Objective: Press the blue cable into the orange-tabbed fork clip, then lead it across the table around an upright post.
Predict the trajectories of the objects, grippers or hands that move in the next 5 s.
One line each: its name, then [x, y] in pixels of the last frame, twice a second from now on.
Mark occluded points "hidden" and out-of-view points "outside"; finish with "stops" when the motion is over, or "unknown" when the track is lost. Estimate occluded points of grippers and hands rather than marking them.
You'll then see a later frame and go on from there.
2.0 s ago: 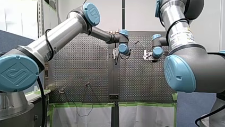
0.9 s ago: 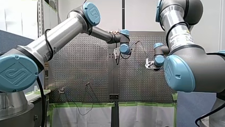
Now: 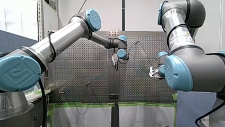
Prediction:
blue cable: [106, 74] [109, 73] [113, 72] [115, 73] stops
robot's left gripper: [127, 57] [126, 57] [125, 58] [125, 60] [124, 61] [123, 67] [123, 68] [122, 65] [127, 59] [133, 52] [127, 47]
robot's right gripper: [161, 76] [164, 84] [173, 89] [174, 96] [174, 106] [173, 107] [172, 107] [172, 107] [171, 107] [171, 106] [171, 105]

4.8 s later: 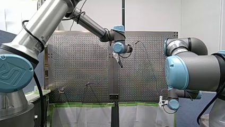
robot's left gripper: [130, 49] [125, 42] [122, 36] [118, 42] [114, 47] [111, 62] [106, 69] [102, 74] stops

